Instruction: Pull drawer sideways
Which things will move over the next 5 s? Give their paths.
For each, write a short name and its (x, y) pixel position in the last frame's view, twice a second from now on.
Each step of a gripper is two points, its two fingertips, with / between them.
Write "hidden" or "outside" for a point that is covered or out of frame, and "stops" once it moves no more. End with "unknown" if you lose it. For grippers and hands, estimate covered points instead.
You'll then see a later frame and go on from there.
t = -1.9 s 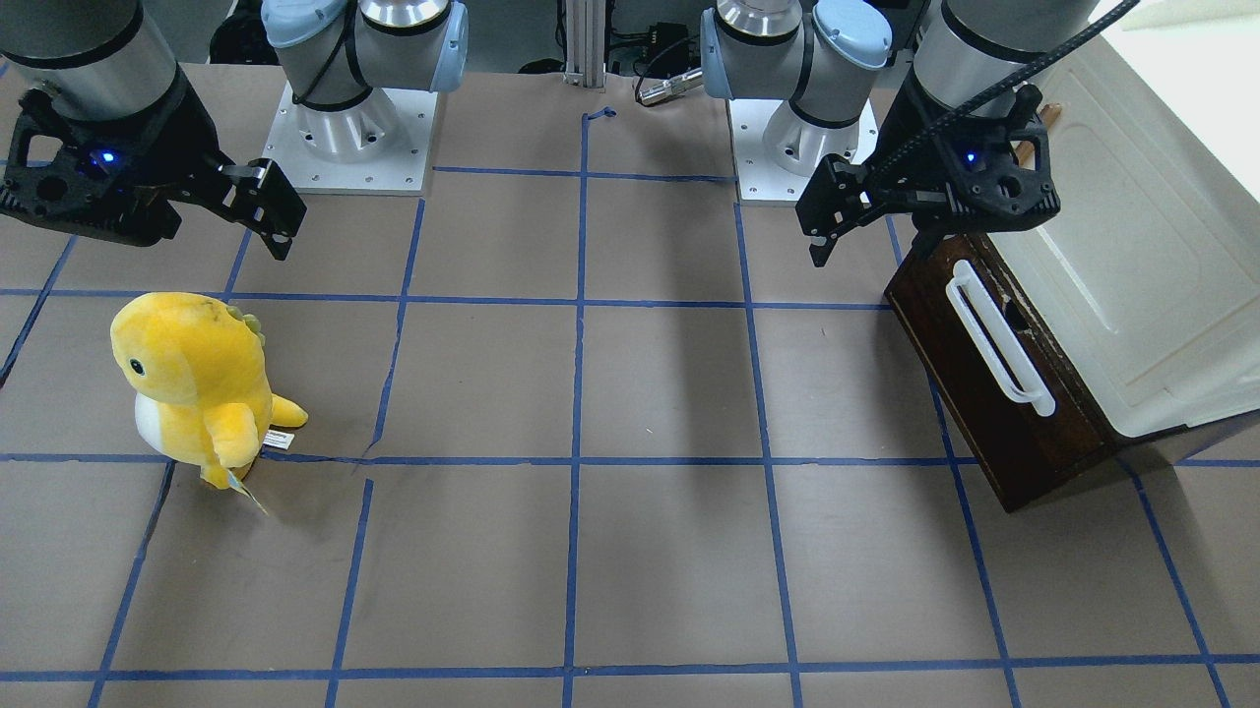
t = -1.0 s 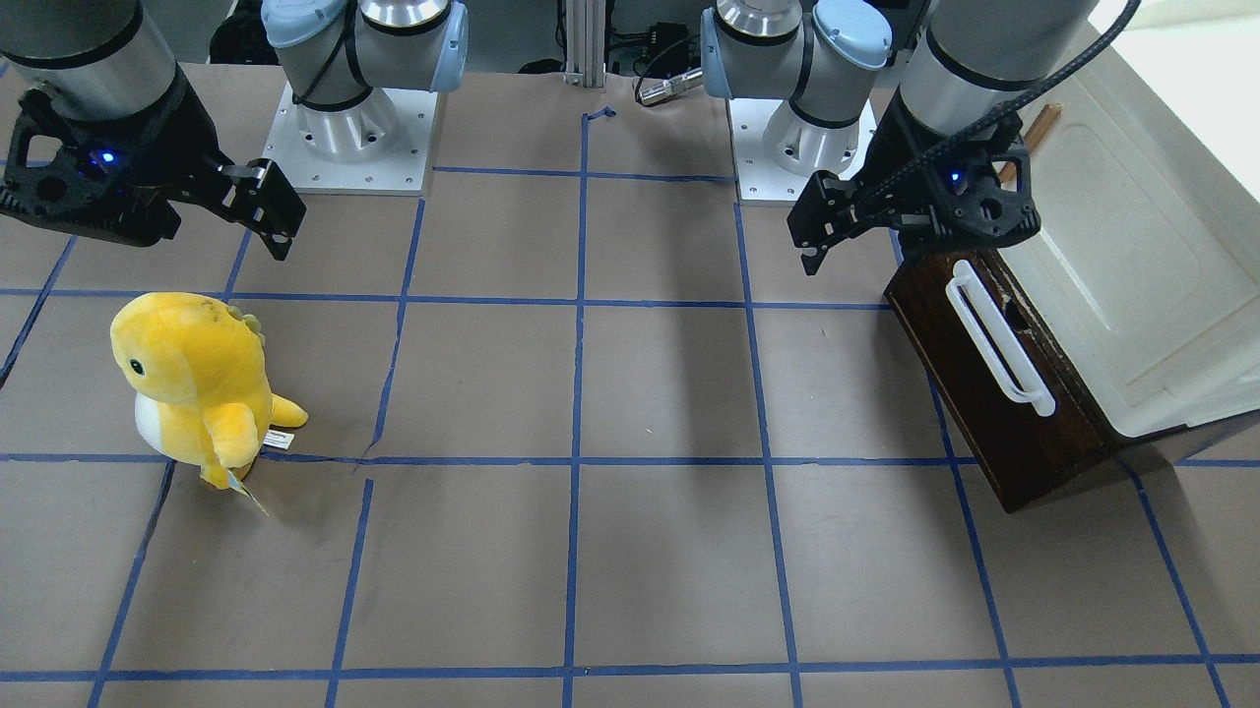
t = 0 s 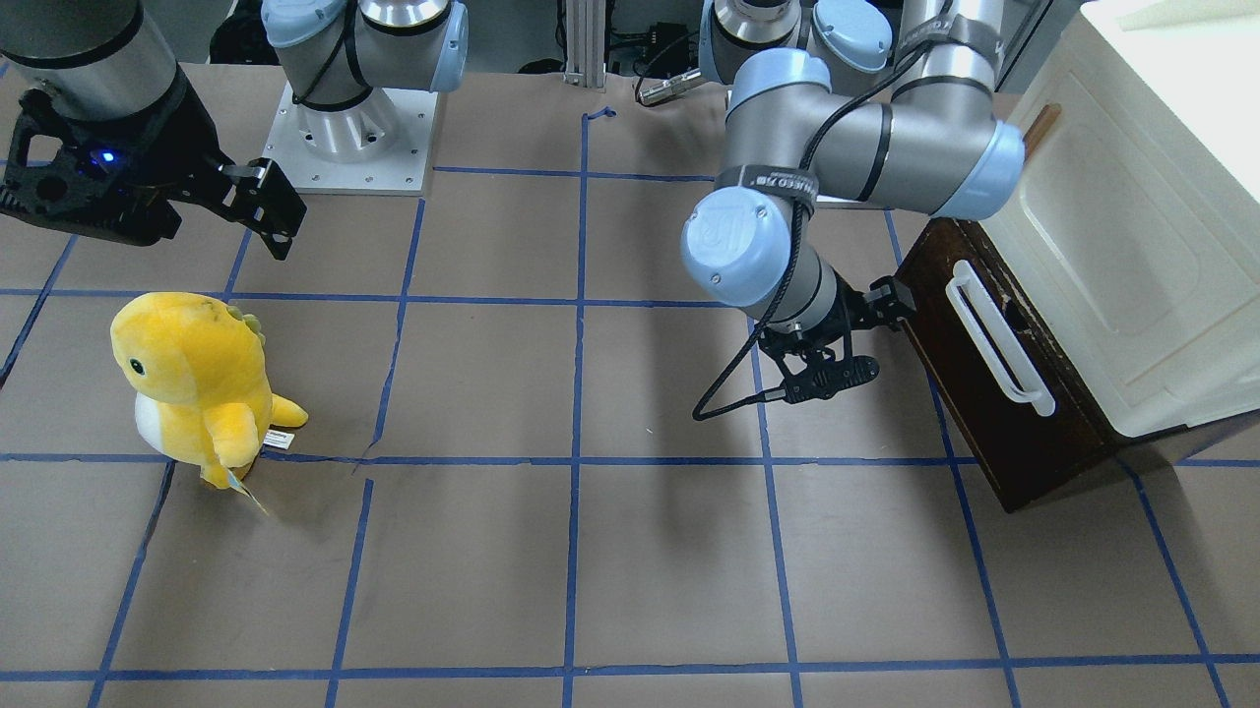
dark wooden drawer with white handle: (1093, 330) (1093, 330) (1093, 330) (1093, 330) (1092, 330) (1090, 330) (1087, 331) (1081, 332) (1079, 334) (1078, 334) (1066, 336)
robot's left gripper: (906, 326)/(834, 350) (956, 342)/(898, 358) (1007, 347)/(952, 365) (1019, 343)/(967, 363) (1015, 345)/(980, 357) (1006, 348)/(992, 354) (1003, 348)/(989, 353) (994, 349)/(981, 354) (993, 351)/(980, 355) (993, 354)/(980, 359) (980, 356)/(968, 361)

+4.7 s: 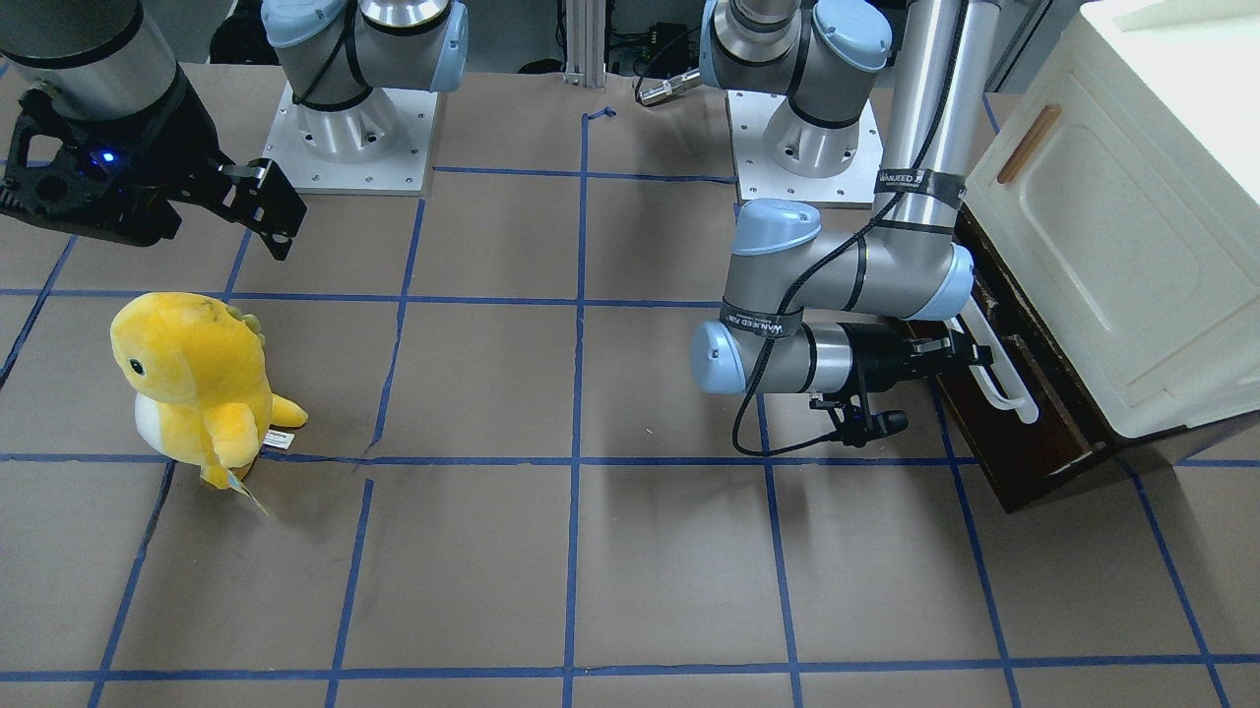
dark wooden drawer with white handle: (1077, 334) (1061, 337) (1045, 340) (1042, 341) (1038, 342) (1034, 343) (1030, 344) (1026, 344) stops
robot's left gripper: (991, 355)/(978, 359) (974, 357)/(961, 362) (957, 358)/(945, 363) (945, 358)/(934, 362) (948, 361)/(936, 365) (950, 364)/(938, 368) (946, 362)/(935, 366) (935, 362)/(924, 365) stops

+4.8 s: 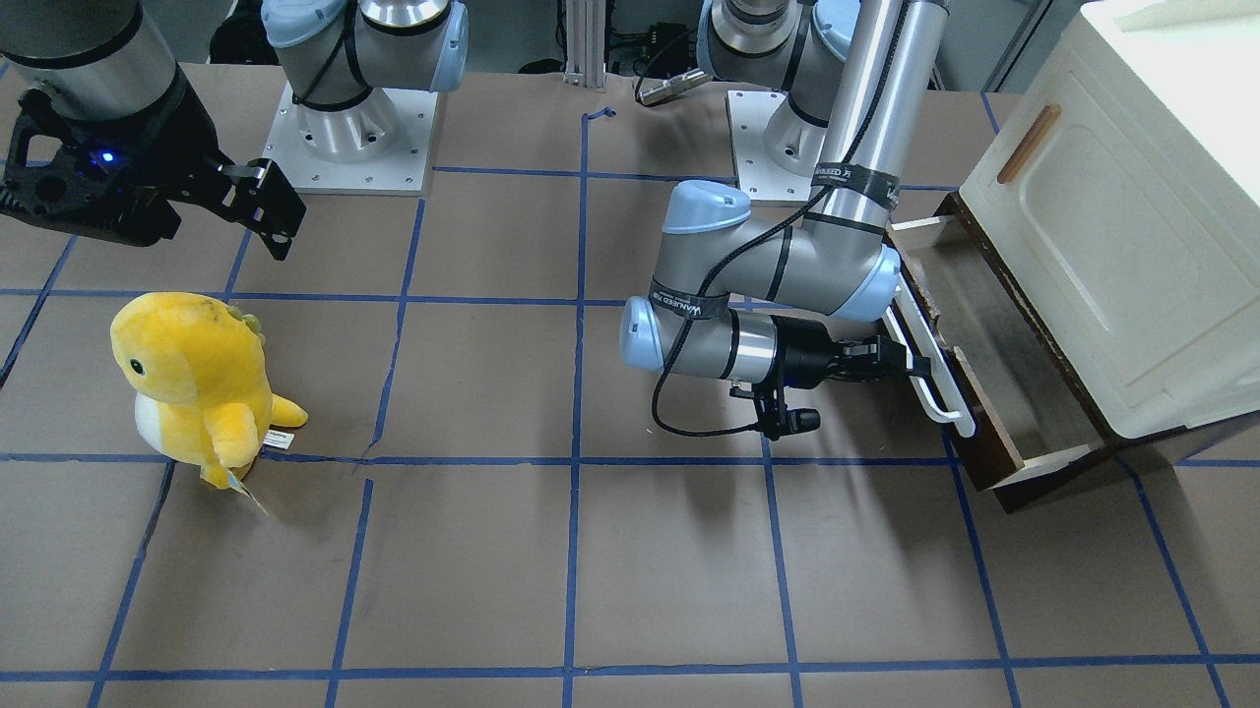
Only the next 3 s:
robot's left gripper: (931, 368)/(920, 371) (929, 366)/(917, 369) (939, 350)/(895, 366) (922, 331)/(855, 351) (871, 319)/(789, 338) (843, 278)/(754, 294) (846, 254)/(754, 263)

